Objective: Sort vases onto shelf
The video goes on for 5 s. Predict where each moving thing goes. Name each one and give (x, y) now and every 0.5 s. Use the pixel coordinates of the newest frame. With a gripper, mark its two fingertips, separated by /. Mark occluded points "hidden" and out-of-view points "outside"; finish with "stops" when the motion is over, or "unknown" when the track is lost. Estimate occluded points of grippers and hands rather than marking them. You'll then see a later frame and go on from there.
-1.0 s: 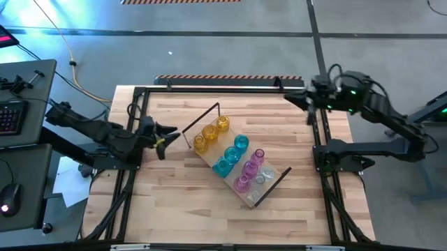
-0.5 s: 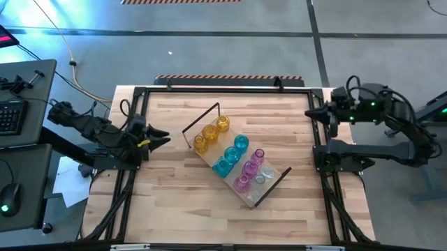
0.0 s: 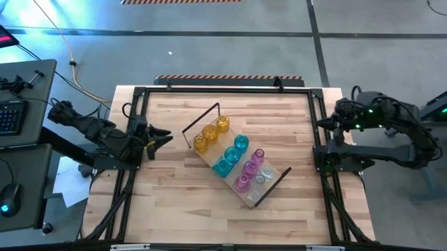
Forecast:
robot's left gripper: (172, 133)/(173, 138) (173, 133)/(175, 138) (176, 134)/(178, 140) (178, 127)/(181, 134) (185, 120)/(188, 127) (181, 126)/(184, 132) (169, 124)/(171, 129) (173, 132)/(174, 138) (175, 141)/(176, 147) (174, 144)/(176, 149) (176, 154)/(177, 160)
robot's right gripper: (313, 124)/(313, 124) (331, 124)/(331, 124) (340, 128)/(340, 128) (341, 123)/(341, 123) (314, 132)/(314, 132) (318, 140)/(318, 140) (306, 142)/(306, 142) (295, 147)/(295, 147) (290, 153)/(290, 153) (285, 158)/(285, 158) (285, 158)/(285, 158)

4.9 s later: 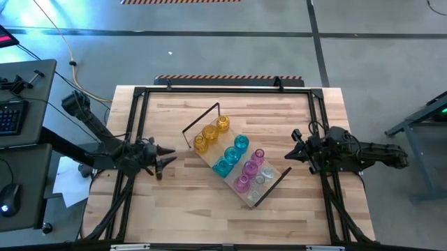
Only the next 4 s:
robot's left gripper: (176, 151)/(177, 157) (177, 157)/(177, 164) (172, 139)/(173, 145) (175, 145)/(174, 152) stops

